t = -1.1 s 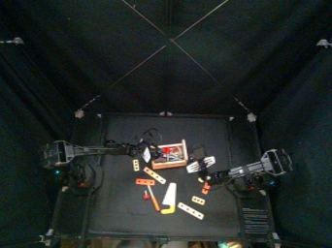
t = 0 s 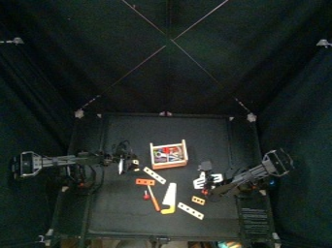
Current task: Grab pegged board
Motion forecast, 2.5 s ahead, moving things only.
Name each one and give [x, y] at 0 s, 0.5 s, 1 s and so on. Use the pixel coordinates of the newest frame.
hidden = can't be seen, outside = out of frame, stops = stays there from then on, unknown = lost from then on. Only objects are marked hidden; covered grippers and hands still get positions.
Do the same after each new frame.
robot's left gripper: [139, 163] [134, 165] [132, 165] stops

